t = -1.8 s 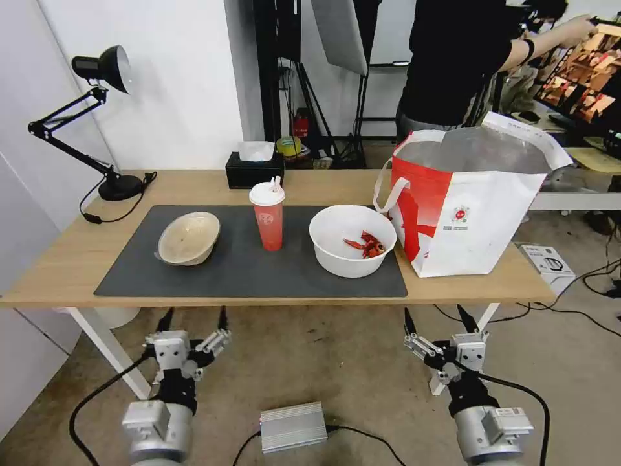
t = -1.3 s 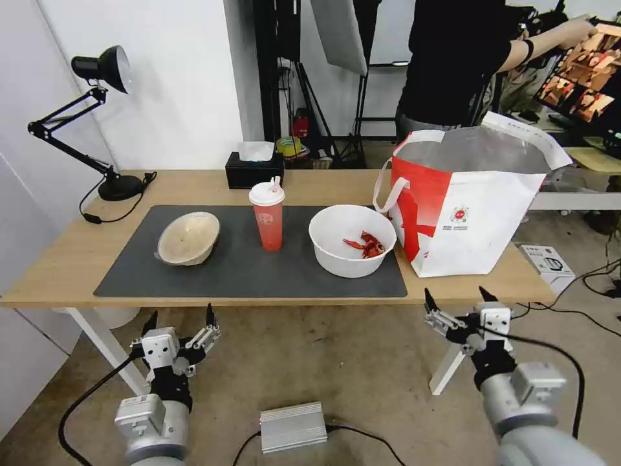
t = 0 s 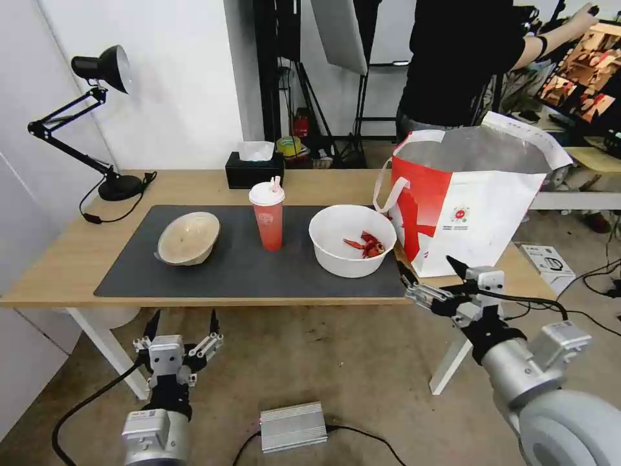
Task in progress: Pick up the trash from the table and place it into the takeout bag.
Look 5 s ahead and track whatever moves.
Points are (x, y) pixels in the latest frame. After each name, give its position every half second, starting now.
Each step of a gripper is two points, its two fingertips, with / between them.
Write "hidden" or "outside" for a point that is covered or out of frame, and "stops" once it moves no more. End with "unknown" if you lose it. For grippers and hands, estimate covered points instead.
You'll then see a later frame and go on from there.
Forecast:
robot's left gripper: (157, 315)/(215, 312) (152, 318)/(210, 314) (150, 320)/(207, 316) stops
robot's right gripper: (448, 258)/(399, 263) (406, 232)/(367, 243) (369, 212)/(339, 229) (357, 207)/(333, 236) (343, 213)/(324, 245) (344, 222)/(323, 250) (340, 232)/(319, 260) (345, 236)/(323, 263) (348, 236)/(326, 263) stops

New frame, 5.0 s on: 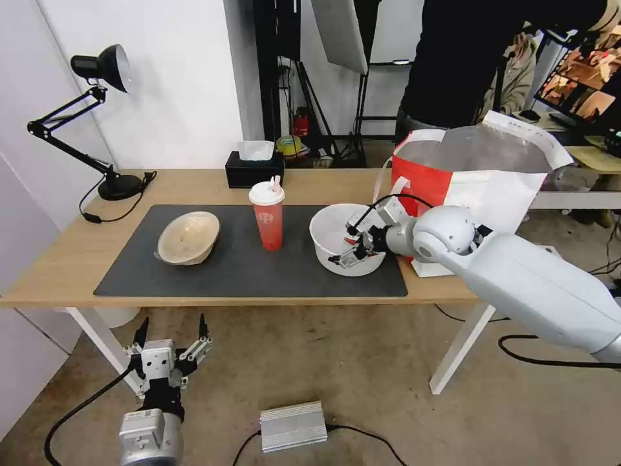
white plastic bowl with food scraps: (352, 240) (352, 240) (353, 237) (343, 230) (345, 233) (348, 235) (347, 235) (343, 230) (331, 236) (327, 228) (327, 213)
robot's right gripper: (352, 234)/(330, 260) (345, 236)/(326, 259) (330, 247)/(323, 255) (319, 255)/(319, 255) (317, 258)/(317, 258) (318, 254)/(318, 254) (317, 246)/(317, 246) (310, 242)/(310, 242) (298, 255)/(298, 255) (290, 262)/(290, 262) (293, 234)/(293, 234)

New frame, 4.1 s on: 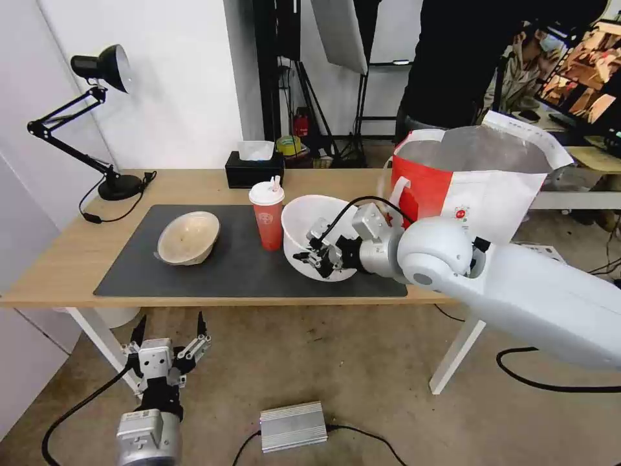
white plastic bowl with food scraps: (328, 238) (327, 225) (329, 208) (342, 166) (372, 121) (409, 94) (442, 101) (461, 116) (475, 128) (486, 134) (491, 144)
robot's right gripper: (296, 257)/(296, 257) (290, 261)/(290, 261) (295, 229)/(295, 229) (305, 192)/(305, 192) (326, 134)/(325, 135) (367, 103)/(367, 104) (406, 111)/(406, 112) (426, 130)/(425, 130) (440, 141)/(440, 141) (447, 148)/(447, 148) (451, 160)/(451, 160)

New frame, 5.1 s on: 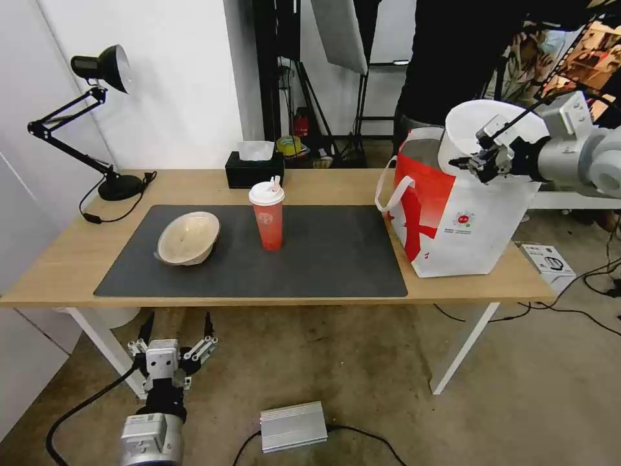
robot's right gripper: (452, 162)/(452, 162) (448, 173)/(448, 173) (451, 165)/(436, 179) (463, 147)/(429, 177) (476, 93)/(432, 125) (461, 42)/(410, 78) (421, 77)/(369, 113) (430, 173)/(381, 202) (441, 193)/(392, 220) (479, 225)/(423, 240) (490, 272)/(435, 277)

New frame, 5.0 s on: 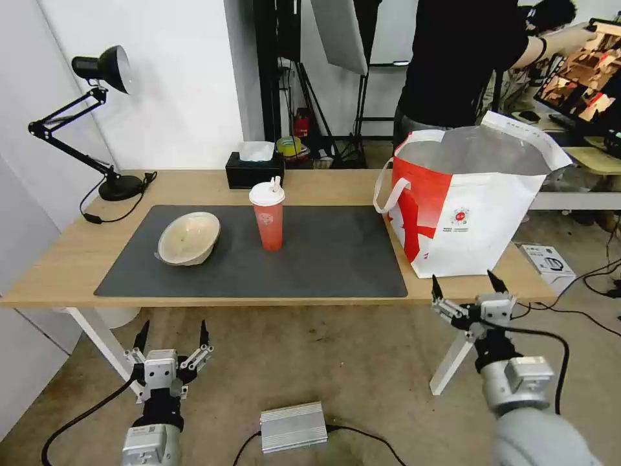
robot's left gripper: (146, 325)/(204, 323) (148, 326)/(205, 324) (147, 323)/(205, 322) (148, 322)/(205, 321) (148, 322)/(205, 321) (148, 323)/(205, 321) (148, 319)/(205, 318) (156, 315)/(212, 316) stops
robot's right gripper: (490, 272)/(435, 277) (477, 294)/(425, 297) (464, 305)/(414, 310) (463, 308)/(414, 312) (467, 309)/(417, 312) (463, 304)/(414, 306) (452, 290)/(404, 293) (411, 255)/(367, 264) (364, 240)/(327, 255) (340, 214)/(305, 228) (313, 213)/(279, 227)

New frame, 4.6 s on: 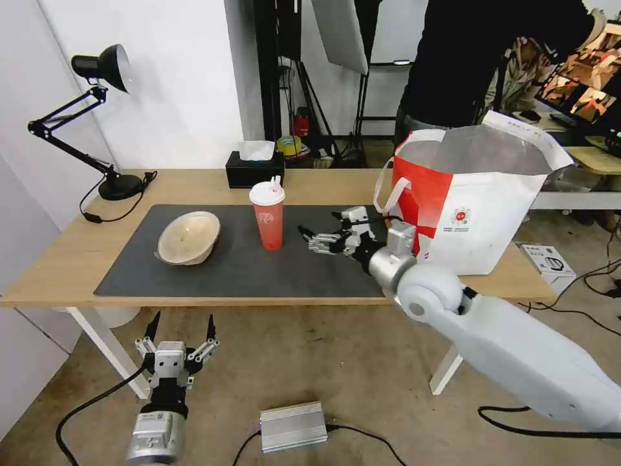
robot's right gripper: (335, 214)/(300, 228) (310, 213)/(276, 226) (301, 214)/(267, 228) (299, 216)/(266, 228) (299, 216)/(266, 227) (295, 211)/(263, 221) (291, 209)/(259, 219) (289, 211)/(257, 221) (283, 211)/(252, 221) (279, 216)/(255, 223) (272, 220)/(265, 222)

